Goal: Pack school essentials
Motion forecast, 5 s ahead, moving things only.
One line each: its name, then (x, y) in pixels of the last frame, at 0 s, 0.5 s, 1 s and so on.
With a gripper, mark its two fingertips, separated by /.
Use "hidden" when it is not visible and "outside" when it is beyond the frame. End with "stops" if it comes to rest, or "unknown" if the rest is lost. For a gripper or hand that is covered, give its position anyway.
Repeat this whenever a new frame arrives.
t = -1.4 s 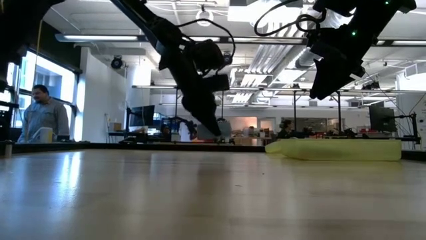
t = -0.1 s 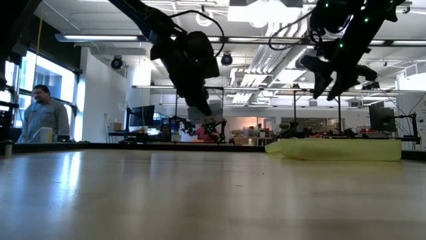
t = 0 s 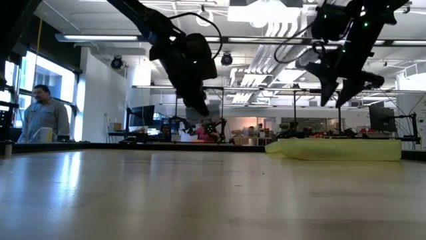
translucent yellow-green pencil case: (335, 149) (335, 149) (335, 149) (330, 149) (313, 149) (292, 146) (268, 129) (250, 145) (244, 145) (241, 146) (243, 150)
small light blue box: (203, 113) (201, 108) (200, 102) (195, 98) (189, 98) (188, 99) (188, 100) (188, 100) (189, 99) (190, 99) (194, 96)
robot's left gripper: (209, 120)/(206, 115) (208, 121)/(205, 115) (206, 115)/(203, 108) (199, 104)/(197, 99) (193, 105)/(191, 99) (192, 106)/(190, 101) (193, 106)/(191, 101) stops
robot's right gripper: (323, 106)/(336, 107) (358, 119)/(373, 118) (367, 139)/(383, 137) (372, 154)/(381, 153) (352, 151)/(352, 151) (325, 158)/(325, 158) (315, 146)/(315, 146) (297, 157)/(297, 157) (286, 149)/(286, 149) (291, 151)/(291, 151) (284, 147)/(296, 151)

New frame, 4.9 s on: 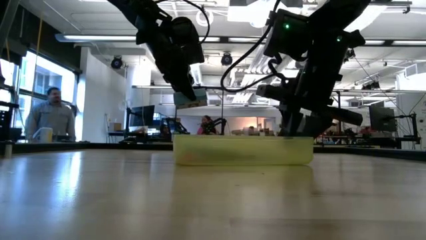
small light blue box: (190, 99) (207, 84) (224, 70) (238, 65) (241, 96) (246, 113) (251, 109) (256, 104) (254, 107) (248, 112) (245, 115)
robot's left gripper: (196, 104)/(193, 100) (201, 101)/(198, 97) (226, 82)/(224, 73) (246, 65)/(249, 57) (249, 109)/(254, 105) (249, 120)/(254, 115) (250, 120)/(256, 113) (259, 111)/(268, 102) (259, 112)/(267, 102) (252, 118)/(257, 112) (248, 120)/(257, 113)
robot's right gripper: (285, 148)/(295, 151) (292, 128)/(303, 131) (302, 101)/(310, 103) (303, 101)/(310, 101) (304, 100)/(311, 100) (303, 100)/(311, 100) (303, 100)/(311, 100) (303, 100)/(311, 100) (303, 100)/(311, 100) (303, 100)/(311, 100) (305, 104)/(312, 105)

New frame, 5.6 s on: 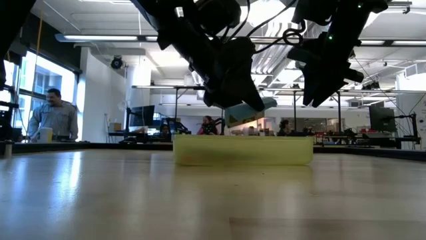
small light blue box: (248, 112) (250, 111) (250, 111) (266, 155) stops
robot's left gripper: (251, 118)/(261, 110) (253, 116)/(263, 108) (254, 116)/(264, 106) (251, 117)/(265, 106) (238, 104)/(239, 95) (214, 111)/(214, 101) (197, 81)/(194, 64) (184, 65)/(177, 44) (184, 64)/(178, 43) (184, 64)/(178, 43) (193, 48)/(188, 28)
robot's right gripper: (305, 105)/(313, 106) (305, 105)/(313, 106) (305, 105)/(313, 106) (305, 105)/(313, 106) (305, 105)/(313, 106) (305, 104)/(312, 106) (293, 99)/(301, 102) (284, 93)/(292, 98) (288, 61)/(295, 73) outside/(314, 8) (425, 32)/outside

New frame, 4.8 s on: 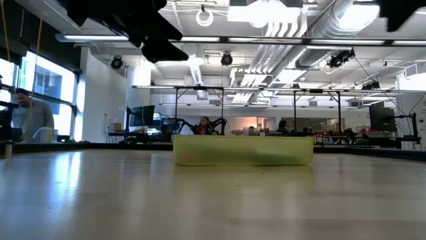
green and blue crayon box: hidden hidden hidden hidden hidden (409, 123) (332, 107) (262, 69) (251, 78) (254, 125) (257, 135)
robot's left gripper: (188, 58)/(182, 40) (194, 47)/(189, 26) (187, 58)/(180, 36) (187, 53)/(177, 28) (183, 59)/(173, 35) (171, 75)/(160, 53) (166, 80)/(155, 59) (161, 85)/(150, 64) stops
robot's right gripper: (385, 18)/(392, 31) outside outside outside outside outside (320, 88)/(324, 93) (258, 43)/(260, 43) (253, 79)/(253, 74) (255, 117)/(254, 111) (258, 127)/(257, 121)

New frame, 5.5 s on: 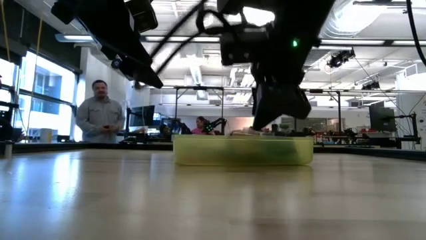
translucent yellow-green pencil case: (243, 150) (243, 150) (243, 150) (243, 150) (243, 150) (244, 150) (245, 150) (246, 150) (247, 150) (247, 147) (248, 142)
green and blue crayon box: (260, 148) (261, 148) (261, 148) (262, 148) (262, 148) (263, 148) (264, 148) (265, 148) (267, 148) (270, 149) (274, 149)
robot's left gripper: (161, 86)/(150, 65) (161, 86)/(149, 66) (157, 97)/(146, 79) (152, 136)/(137, 124) (160, 157)/(149, 148) (170, 160)/(165, 155) (174, 157)/(174, 153) stops
robot's right gripper: (254, 127)/(254, 114) (268, 93)/(272, 80) (287, 82)/(293, 72) (276, 98)/(286, 97) (256, 115)/(267, 120) (251, 132)/(261, 138) (251, 145)/(260, 152) (248, 144)/(256, 152) (246, 135)/(254, 144) (247, 119)/(255, 128) (252, 106)/(259, 115)

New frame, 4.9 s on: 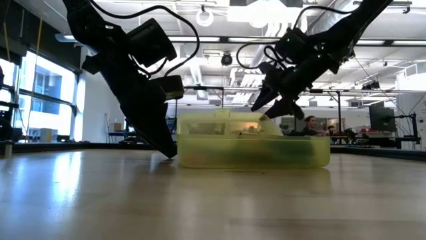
translucent yellow-green pencil case: (248, 143) (248, 139) (248, 134) (246, 131) (245, 129) (244, 126) (244, 123) (244, 119) (244, 116) (236, 115) (242, 121)
green and blue crayon box: (273, 149) (277, 150) (278, 151) (274, 151) (270, 151) (267, 151) (266, 151) (266, 151) (266, 151) (257, 147) (268, 152)
robot's left gripper: (172, 157)/(174, 156) (172, 157)/(175, 156) (170, 157)/(173, 157) (166, 158)/(167, 161) (165, 158)/(167, 162) (165, 158)/(167, 162) (157, 155)/(158, 160) (155, 154)/(157, 160) (151, 156)/(146, 163) (144, 150)/(131, 156) (150, 126)/(139, 125)
robot's right gripper: (251, 111)/(259, 119) (254, 97)/(261, 106) (260, 86)/(266, 95) (265, 81)/(270, 91) (272, 75)/(276, 85) (281, 69)/(281, 79) (285, 64)/(284, 75) (294, 53)/(290, 66) (297, 52)/(293, 67) (297, 61)/(292, 77) (314, 58)/(304, 76)

